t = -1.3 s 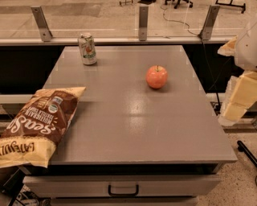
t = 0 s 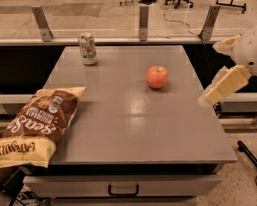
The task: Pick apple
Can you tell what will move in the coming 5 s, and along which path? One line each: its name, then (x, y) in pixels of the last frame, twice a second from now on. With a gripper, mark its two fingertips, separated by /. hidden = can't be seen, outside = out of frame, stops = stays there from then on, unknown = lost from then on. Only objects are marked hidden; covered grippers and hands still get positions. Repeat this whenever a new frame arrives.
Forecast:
robot gripper: (202, 103)/(214, 46) (189, 99)/(206, 49) (176, 95)/(198, 53) (165, 92)/(190, 55) (155, 86)/(181, 55) (148, 83)/(176, 55) (144, 85)/(172, 60) (142, 88)/(169, 66) (141, 86)/(163, 69) (142, 83)/(154, 71) (142, 82)/(150, 72)

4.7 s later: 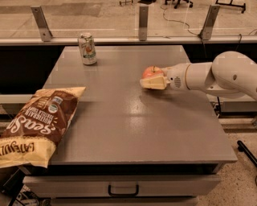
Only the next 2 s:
red apple: (153, 78) (152, 78) (152, 75) (156, 63) (160, 50)
robot gripper: (142, 82)/(151, 72) (141, 82)/(150, 72) (141, 79)/(150, 69) (145, 67)/(154, 56) (149, 56)/(158, 43)

